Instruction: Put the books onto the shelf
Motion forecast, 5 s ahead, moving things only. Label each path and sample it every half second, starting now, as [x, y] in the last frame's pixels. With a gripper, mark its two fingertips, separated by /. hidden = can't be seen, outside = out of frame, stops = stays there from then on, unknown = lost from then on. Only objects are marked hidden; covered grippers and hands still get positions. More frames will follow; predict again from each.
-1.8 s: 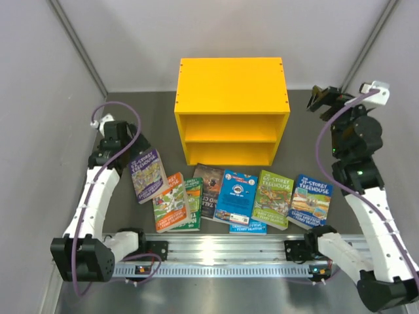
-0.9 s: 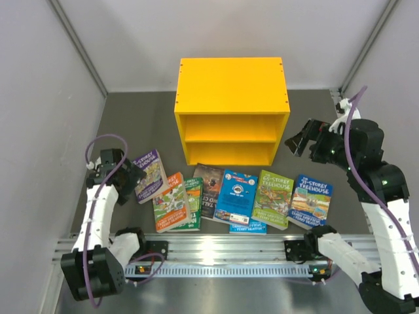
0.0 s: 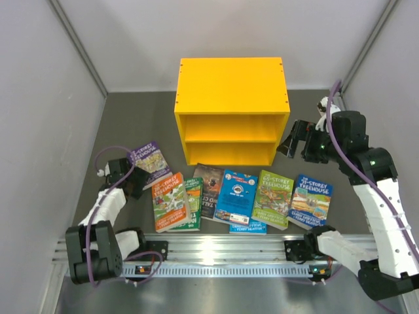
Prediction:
purple 52-Storey Treehouse book: [150, 165] [137, 145] [129, 92] [155, 28] [199, 48] [195, 86] stops
orange 78-Storey Treehouse book: [171, 202] [164, 203] [160, 204] stops
robot's left gripper: [145, 190]/[152, 177] [146, 174]/[148, 170] [128, 109]/[130, 105] [152, 29]/[152, 25] [182, 78]/[183, 74] [181, 107]/[183, 103] [182, 107]/[184, 103] [170, 106]/[182, 88] [136, 157]/[155, 141] [147, 203]/[163, 186] [156, 203]/[171, 187]
robot's right gripper: [278, 149]/[301, 152] [278, 147]/[301, 151] [279, 147]/[302, 151] [285, 152]/[307, 156] [285, 156]/[307, 161] [283, 159]/[305, 165] [281, 162]/[303, 168] [281, 162]/[303, 168] [279, 163]/[300, 168] [227, 187]/[244, 185] [196, 195]/[211, 197]

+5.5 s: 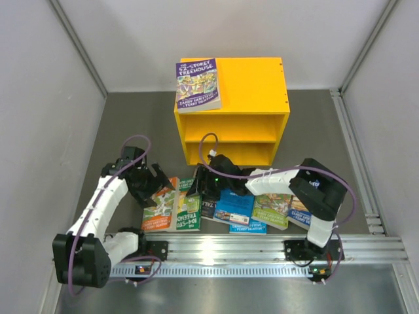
dark green 104-Storey Treehouse book: [185, 205] [189, 199] [208, 184] [208, 159] [193, 157] [189, 148] [186, 126] [188, 111] [237, 87] [263, 69] [264, 78]
robot's left gripper: [157, 204]/[173, 190] [157, 203]/[174, 189] [164, 166]/[177, 152] [176, 144]/[180, 137] [184, 146]/[186, 141] [186, 141]/[186, 139] [175, 103]/[175, 101] [179, 99]/[180, 96] [185, 90]/[191, 83] [163, 97]/[179, 89] [158, 109]/[175, 102]
robot's right gripper: [188, 196]/[199, 199] [191, 200]/[194, 200] [214, 177]/[217, 176] [217, 148]/[220, 147] [198, 151]/[201, 151] [198, 144]/[205, 145] [207, 133]/[214, 135] [203, 131]/[206, 132] [227, 116]/[228, 117] [280, 80]/[281, 83] [271, 90]/[273, 93]

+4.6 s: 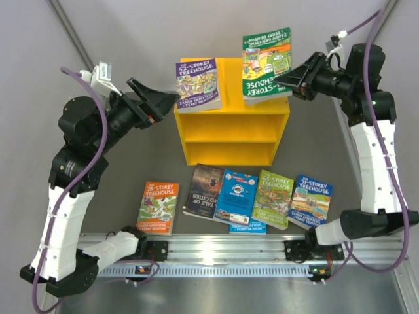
dark green 104-Storey Treehouse book: [267, 65] [266, 79] [271, 83] [273, 83] [273, 83] [268, 82] [262, 79] [262, 79] [262, 79] [260, 79] [256, 80]
robot's left gripper: [161, 102]/[178, 94] [157, 112]/[175, 104] [155, 116]/[174, 108] [157, 117]/[176, 110] [160, 118]/[179, 110] [162, 117]/[181, 110] [163, 118]/[183, 111] [162, 123]/[182, 119] [165, 139]/[184, 134] [159, 143]/[178, 138] [158, 143]/[178, 138]
robot's right gripper: [275, 81]/[276, 83] [273, 93]/[275, 95] [276, 91]/[285, 100] [280, 89]/[301, 100] [286, 87]/[296, 92] [285, 87]/[288, 89] [277, 84]/[283, 87] [287, 73]/[306, 85] [291, 70]/[298, 75] [285, 67]/[290, 72] [274, 63]/[279, 68]

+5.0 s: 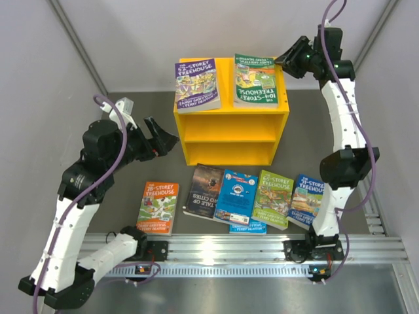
blue book with barcode: [236, 198] [236, 198] [236, 198] [236, 198] [242, 198] [250, 189] [249, 160] [248, 129] [252, 91] [256, 58] [255, 63]
lime green 65-Storey Treehouse book: [272, 200] [272, 200] [272, 200] [273, 200] [277, 200] [283, 200] stops
robot's left gripper: [158, 143]/[178, 138] [160, 146]/[180, 141] [186, 176]/[204, 173] [206, 200]/[224, 198] [231, 202]/[239, 201] [234, 203]/[236, 203] [231, 182]/[234, 182] [231, 151]/[234, 151] [238, 70]/[241, 70] [240, 68]/[242, 67] [237, 75]/[239, 74]
robot's right gripper: [274, 63]/[279, 68] [307, 55]/[320, 70] [302, 136]/[320, 151] [294, 163]/[313, 178] [291, 169]/[311, 181] [281, 166]/[299, 177] [273, 159]/[287, 169] [273, 145]/[282, 154] [275, 143]/[284, 151] [275, 148]/[284, 156] [275, 148]/[285, 158]

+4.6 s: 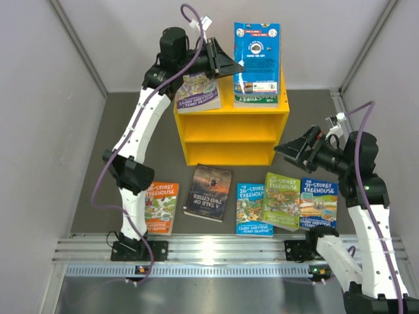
orange 78-Storey Treehouse book: [158, 208] [158, 208] [158, 208] [158, 208] [158, 208] [158, 208] [157, 208] [155, 210] [153, 211] [153, 209] [157, 184]
blue book with barcode: [257, 59] [255, 64] [253, 69] [255, 74] stops
robot's left gripper: [240, 69]/[242, 68] [237, 76]/[238, 75] [236, 79]/[240, 77] [235, 80]/[242, 76] [219, 76]/[235, 69] [175, 84]/[195, 79] [161, 169]/[183, 161] [157, 196]/[178, 189] [158, 207]/[173, 205] [163, 206]/[165, 205] [159, 160]/[160, 159]
robot's right gripper: [275, 148]/[284, 156] [274, 148]/[285, 158] [274, 149]/[284, 159] [273, 151]/[284, 161] [273, 151]/[284, 161] [274, 151]/[285, 160] [265, 157]/[280, 165] [264, 160]/[279, 168] stops

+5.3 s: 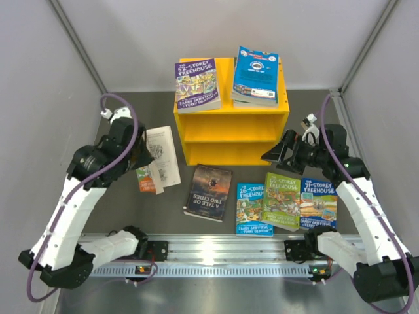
orange 78-Storey Treehouse book: [156, 162] [158, 131] [180, 96] [199, 74] [198, 77] [197, 80] stops
robot's left gripper: [146, 156]/[148, 155] [134, 124]/[135, 124] [161, 72]/[163, 71] [189, 47]/[190, 46] [196, 46]/[197, 46] [193, 50]/[203, 47] [189, 54]/[218, 46] [129, 72]/[159, 59] [132, 117]/[159, 105] [127, 127]/[154, 115] [137, 137]/[162, 128]
robot's right gripper: [262, 157]/[276, 165] [260, 156]/[272, 163] [260, 159]/[273, 166] [262, 163]/[275, 170] [263, 165]/[276, 172] [263, 167]/[276, 173] [263, 168]/[277, 175] [270, 174]/[290, 180] [257, 204]/[280, 204] [260, 213]/[284, 212] [272, 214]/[275, 214]

